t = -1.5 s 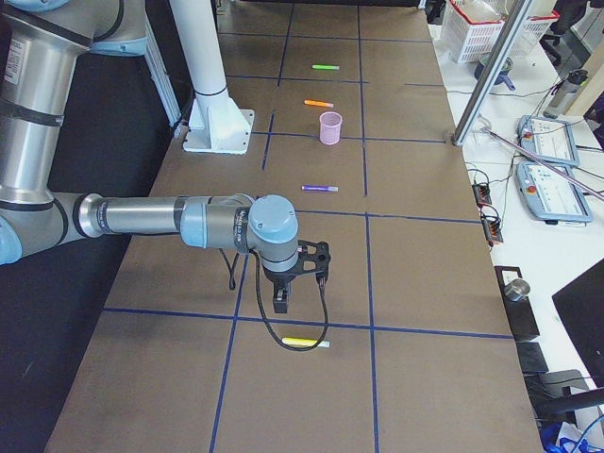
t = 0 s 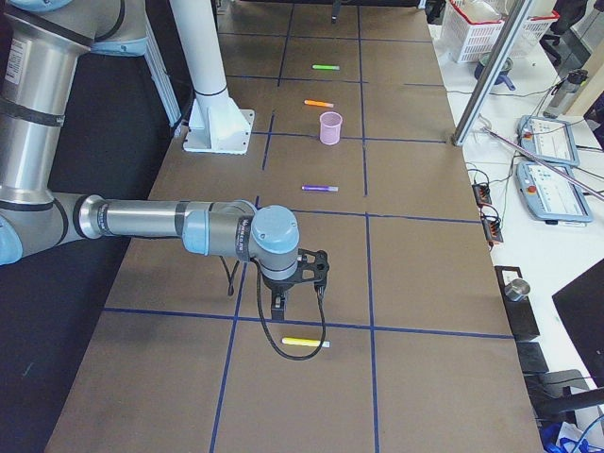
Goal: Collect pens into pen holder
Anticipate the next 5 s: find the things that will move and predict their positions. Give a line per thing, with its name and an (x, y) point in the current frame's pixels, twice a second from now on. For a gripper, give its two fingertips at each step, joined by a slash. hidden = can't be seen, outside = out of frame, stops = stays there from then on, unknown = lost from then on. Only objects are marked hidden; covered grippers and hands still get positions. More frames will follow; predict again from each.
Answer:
green highlighter pen: (326, 67) (326, 67) (326, 67) (326, 67) (326, 67) (326, 67) (326, 67) (330, 69) (336, 72) (340, 78) (338, 92)
robot's left gripper: (335, 20)/(332, 27) (333, 45)/(331, 53) (331, 58)/(328, 66) (333, 63)/(331, 71) (332, 65)/(330, 73) (331, 69)/(330, 72) (331, 70)/(330, 72) (334, 69)/(334, 70) (343, 68)/(342, 69) (347, 79)/(346, 81) (340, 93)/(339, 94)

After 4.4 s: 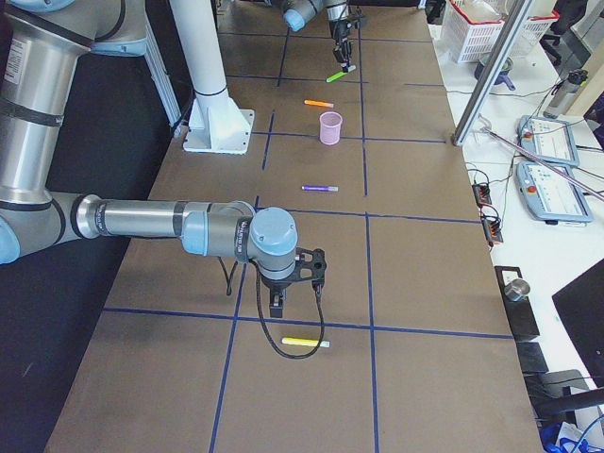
green highlighter pen: (341, 74) (339, 88) (337, 102) (334, 111) (331, 119) (329, 124) stops
robot's left gripper: (347, 74)/(345, 75) (342, 90)/(341, 92) (340, 101)/(339, 102) (342, 105)/(341, 108) (342, 95)/(337, 102) (342, 80)/(336, 84) (341, 77)/(335, 81) (341, 76)/(335, 80) (340, 76)/(335, 80) (339, 78)/(334, 82) (338, 79)/(333, 86)
robot's right gripper: (281, 276)/(279, 310) (281, 274)/(279, 308) (280, 275)/(278, 308) (279, 276)/(277, 310) (278, 284)/(275, 317) (293, 311)/(291, 344) (310, 325)/(307, 357) (313, 322)/(309, 353) (313, 324)/(309, 354) (311, 329)/(308, 354) (310, 330)/(307, 353)

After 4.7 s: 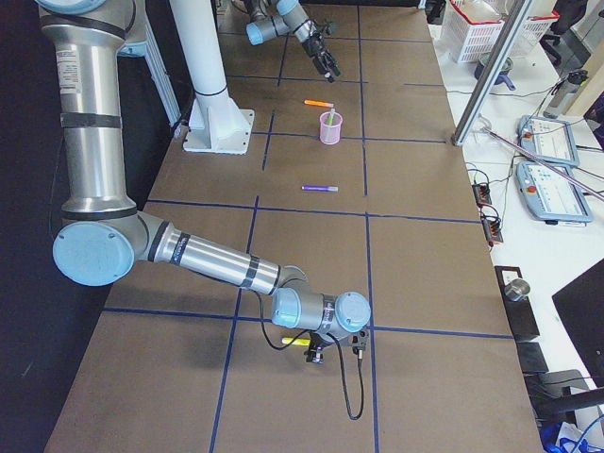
yellow highlighter pen: (306, 343) (306, 343) (306, 343) (309, 336) (323, 292) (339, 230) (347, 170) (341, 145) (335, 121) (331, 107) (331, 114)
robot's right gripper: (310, 330)/(308, 353) (310, 330)/(308, 353) (312, 332)/(311, 349) (314, 335)/(314, 340) (327, 292)/(328, 297) (344, 228)/(346, 233) (352, 165)/(353, 170) (347, 123)/(348, 127) (336, 99)/(336, 103) (335, 106)/(334, 110) (334, 95)/(333, 111)

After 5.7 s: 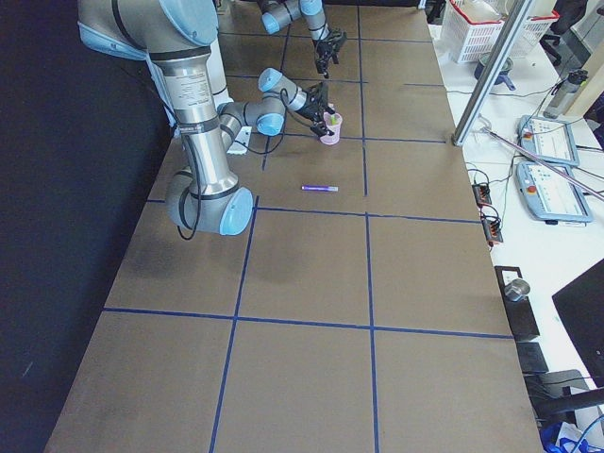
orange highlighter pen: (319, 104) (319, 104) (319, 104) (319, 104) (319, 104) (319, 104) (319, 104) (320, 102) (324, 96) (327, 90) (331, 94)
robot's left gripper: (336, 68)/(327, 81) (332, 76)/(325, 88) (328, 86)/(322, 97) (329, 93)/(325, 104) (329, 97)/(327, 108) (325, 100)/(323, 109) (323, 102)/(321, 109) (322, 105)/(321, 107) (323, 104)/(322, 106) (336, 86)/(335, 88) (338, 83)/(337, 84)
robot's right gripper: (335, 119)/(334, 138) (340, 137)/(338, 157) (342, 149)/(340, 171) (335, 172)/(332, 196) (332, 181)/(328, 205) (333, 181)/(329, 205) (332, 181)/(329, 205) (332, 181)/(329, 205) (334, 179)/(330, 203) (335, 176)/(331, 200) (336, 174)/(332, 199)

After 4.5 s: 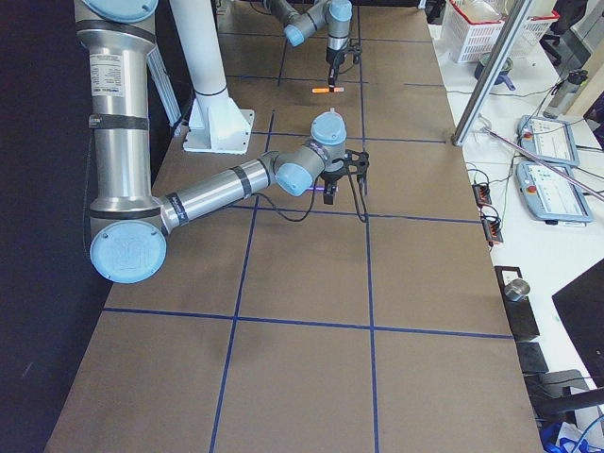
orange highlighter pen: (327, 90) (332, 94) (336, 99) hidden hidden hidden hidden hidden hidden (329, 126) (329, 126)
robot's left gripper: (336, 85)/(336, 87) (338, 84)/(337, 85) (335, 98)/(335, 99) (343, 104)/(343, 106) (340, 107)/(340, 110) (336, 96)/(334, 103) (334, 79)/(330, 85) (332, 77)/(328, 85) (328, 65)/(323, 77) stops
robot's right gripper: (335, 175)/(332, 200) (336, 174)/(332, 199) (336, 174)/(332, 199) (336, 174)/(333, 199) (336, 174)/(332, 199) (334, 174)/(331, 198) (327, 168)/(323, 190) (319, 164)/(314, 182) (325, 175)/(324, 190) (329, 184)/(329, 197) (325, 181)/(325, 193)

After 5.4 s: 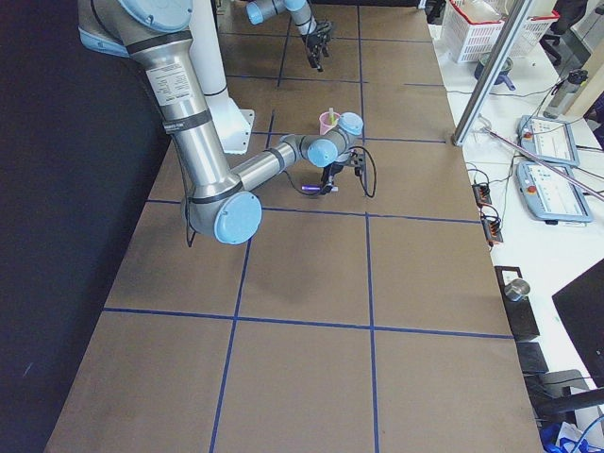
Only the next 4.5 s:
purple highlighter pen: (320, 188) (321, 179) (322, 170) (324, 162) (325, 141) (326, 119) (327, 106) (328, 110) (328, 114) (329, 122)
robot's right gripper: (323, 182)/(322, 194) (322, 186)/(322, 193) (324, 184)/(324, 188) (327, 159)/(327, 162) (326, 123)/(325, 127) (332, 103)/(331, 107) (331, 105)/(330, 109) (333, 108)/(332, 111) (332, 112)/(331, 116) (329, 101)/(325, 118)

